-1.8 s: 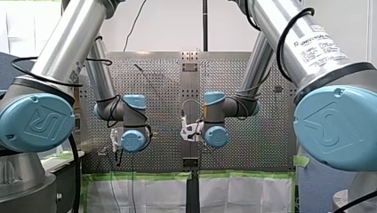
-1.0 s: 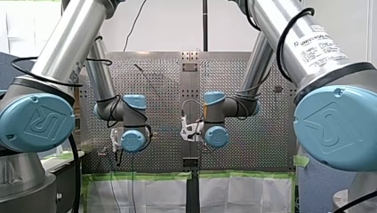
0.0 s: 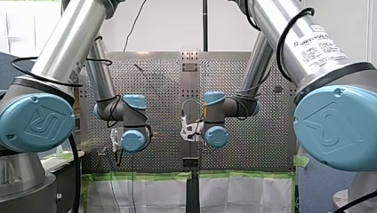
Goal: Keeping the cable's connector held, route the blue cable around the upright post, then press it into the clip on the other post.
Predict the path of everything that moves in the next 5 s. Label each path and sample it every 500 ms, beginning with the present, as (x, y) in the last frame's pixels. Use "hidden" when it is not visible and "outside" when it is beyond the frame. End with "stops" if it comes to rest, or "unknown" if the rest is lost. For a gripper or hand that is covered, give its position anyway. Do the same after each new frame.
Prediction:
robot's right gripper: (202, 126) (202, 126) (202, 126) (202, 126) (202, 126) (202, 126) (202, 126) (202, 126) (203, 144) stops

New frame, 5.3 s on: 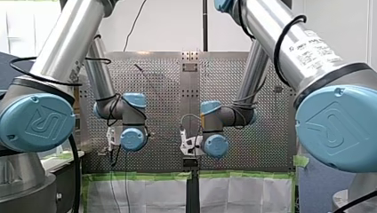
thin blue cable: (137, 162) (136, 157) (135, 151) (135, 143) (134, 136) (132, 129) (131, 123) (130, 122) (125, 123) (119, 125) (117, 128)
robot's left gripper: (144, 131) (143, 123) (142, 111) (143, 91) (140, 69) (139, 54) (137, 45) (132, 49) (127, 48) (121, 57) (125, 64)
robot's right gripper: (203, 142) (197, 125) (193, 100) (192, 76) (189, 71) (186, 63) (184, 53) (181, 50) (180, 52) (179, 61) (181, 68)

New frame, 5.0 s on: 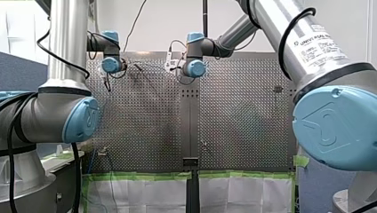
thin blue cable: (117, 128) (125, 133) (131, 136) (134, 136) (135, 135) (137, 133) (138, 128) (139, 126) (141, 126) (143, 127) (145, 128)
robot's left gripper: (125, 64) (129, 73) (130, 75) (129, 78) (129, 81) stops
robot's right gripper: (181, 68) (180, 77) (181, 84) (181, 97) (183, 111) (185, 130) (189, 152) (194, 167) (206, 179) (217, 191) (225, 210)

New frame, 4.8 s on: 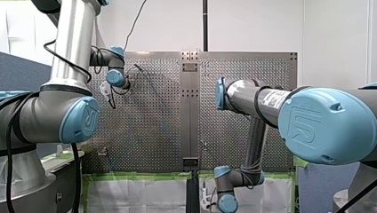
robot's left gripper: (128, 83) (128, 84) (129, 84) (129, 85) (129, 87) (122, 89) (119, 88) (118, 80) (122, 71) (132, 69) (133, 71)
robot's right gripper: (222, 202) outside (234, 209) (235, 192) (235, 174) stops

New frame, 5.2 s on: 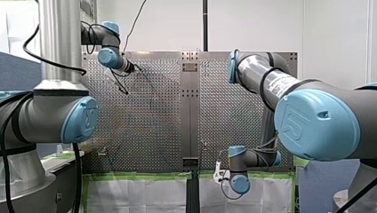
robot's left gripper: (133, 67) (133, 63) (133, 56) (133, 59) (132, 57) (134, 62) (135, 61) (135, 57) (133, 58) (132, 58) (137, 55)

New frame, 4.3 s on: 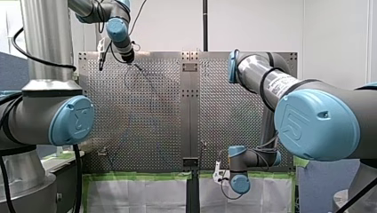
robot's left gripper: (132, 58) (132, 58) (143, 51) (151, 60) (152, 65) (152, 70) (150, 71) (150, 72) (151, 79) (152, 85) (153, 95)

